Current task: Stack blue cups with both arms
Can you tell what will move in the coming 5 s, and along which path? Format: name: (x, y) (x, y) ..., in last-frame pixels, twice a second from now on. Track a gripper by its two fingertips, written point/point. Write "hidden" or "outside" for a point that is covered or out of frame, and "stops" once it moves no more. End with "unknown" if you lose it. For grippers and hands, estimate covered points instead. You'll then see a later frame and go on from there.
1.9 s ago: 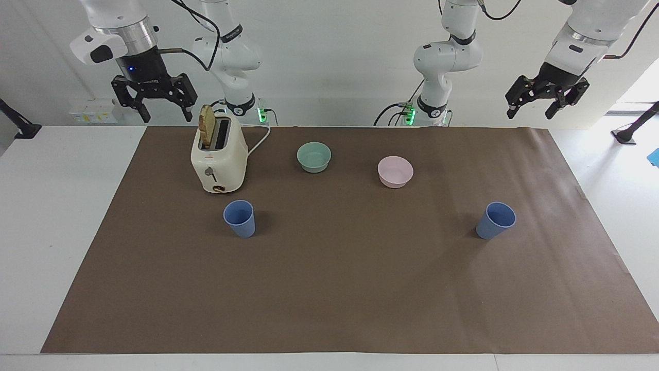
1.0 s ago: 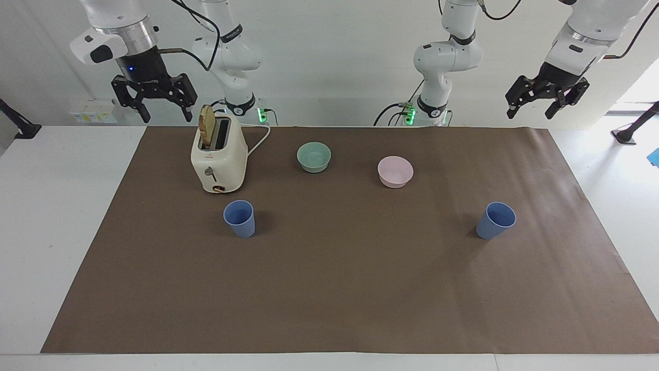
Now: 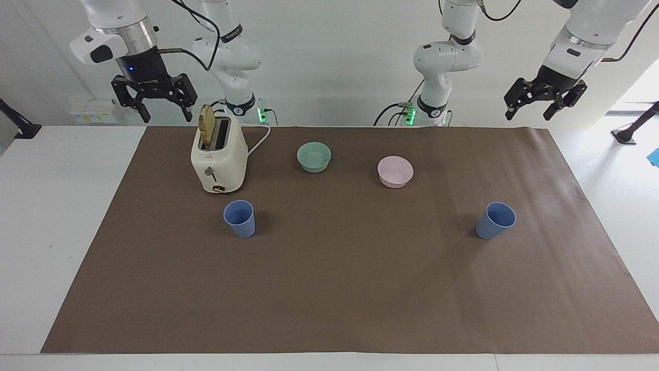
blue cup: (496, 221) (496, 221) (496, 221) (496, 221) (496, 221) (494, 221) (486, 221) (434, 212) (372, 201) (355, 206) (354, 211)
robot's left gripper: (510, 117)/(546, 117) (509, 119)/(545, 118) (516, 161)/(548, 158) (508, 201)/(533, 194) (497, 215)/(521, 208) (504, 215)/(510, 213) (509, 217)/(510, 217) (447, 206)/(448, 205) (373, 194)/(374, 193) (363, 202)/(364, 201) (361, 207)/(365, 206)

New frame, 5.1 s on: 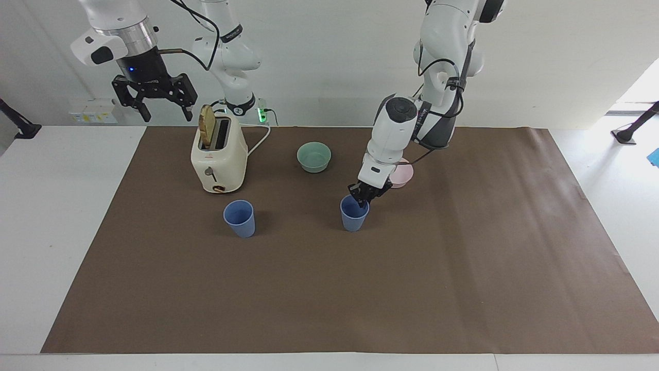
blue cup: (240, 218) (240, 218) (240, 218) (240, 218) (240, 218) (240, 218) (240, 217) (289, 200) (329, 183) (350, 179) (352, 188)
robot's left gripper: (361, 207)/(366, 206) (361, 209)/(385, 203) (419, 194)/(447, 188) (465, 181)/(496, 180) (486, 150)/(520, 152) (494, 126)/(530, 128) (497, 116)/(534, 117) stops
robot's right gripper: (150, 119)/(188, 119) (168, 143)/(204, 142) (186, 185)/(219, 183) (202, 208)/(232, 205) (205, 216)/(234, 213) (218, 217)/(228, 216) (238, 211)/(239, 210) (286, 191)/(287, 191) (331, 170)/(332, 170) (335, 179)/(337, 179) (336, 185)/(338, 185)

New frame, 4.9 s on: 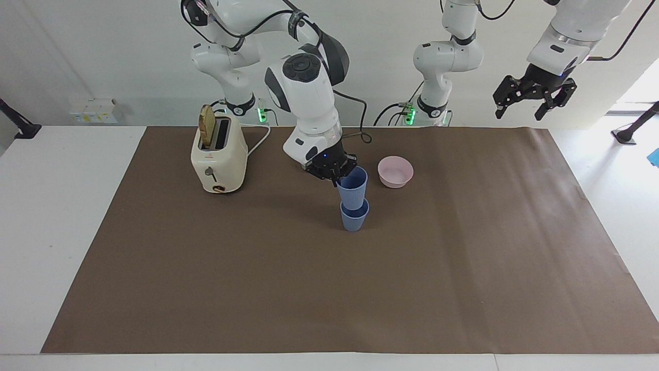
blue cup: (352, 188) (353, 192) (354, 199) (354, 201) (354, 208) stops
robot's right gripper: (336, 184)/(337, 184) (337, 190)/(339, 190) (339, 196)/(341, 196) (331, 197)/(349, 195) (288, 198)/(322, 195) (231, 179)/(268, 175) (211, 152)/(249, 149) (192, 137)/(230, 135) (179, 133)/(217, 131) (179, 134)/(217, 131) (170, 134)/(207, 132)

